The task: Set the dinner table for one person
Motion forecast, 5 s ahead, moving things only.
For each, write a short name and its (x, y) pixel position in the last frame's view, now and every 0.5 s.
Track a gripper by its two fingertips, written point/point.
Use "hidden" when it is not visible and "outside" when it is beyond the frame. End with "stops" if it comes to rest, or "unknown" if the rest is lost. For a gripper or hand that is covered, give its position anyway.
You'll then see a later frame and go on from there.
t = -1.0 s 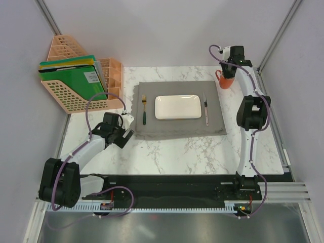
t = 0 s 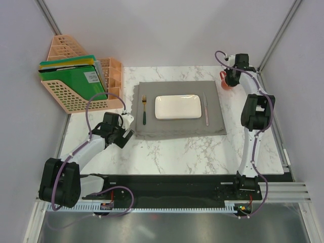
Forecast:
orange mug: (227, 81) (227, 82) (226, 82) (222, 83) (219, 83) (220, 81) (221, 80) (223, 80) (222, 81) (223, 83) (227, 85)
robot's right gripper: (229, 85)/(229, 85) (229, 90)/(229, 90) (229, 84)/(229, 84) (223, 83)/(225, 82) (214, 81)/(224, 76) (215, 81)/(225, 76) (216, 79)/(226, 74) (216, 77)/(226, 73) (217, 82)/(218, 82) (217, 81)/(217, 81) (222, 84)/(222, 84)

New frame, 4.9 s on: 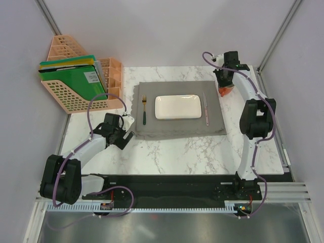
orange mug: (226, 87) (227, 81) (220, 79) (214, 85) stops
robot's left gripper: (111, 133)/(124, 143) (111, 133)/(124, 143) (112, 133)/(124, 143) (112, 133)/(124, 143) (112, 133)/(124, 143) (112, 133)/(124, 143) (112, 133)/(124, 143) (112, 134)/(125, 143) (112, 134)/(125, 143) (109, 121)/(124, 131) (101, 107)/(118, 116)
robot's right gripper: (220, 86)/(220, 86) (222, 82)/(222, 82) (213, 76)/(213, 76) (209, 85)/(209, 85) (209, 85)/(209, 85) (206, 86)/(210, 85) (205, 89)/(213, 85) (204, 82)/(216, 77) (212, 55)/(230, 48) (215, 76)/(232, 69) (236, 90)/(257, 85)

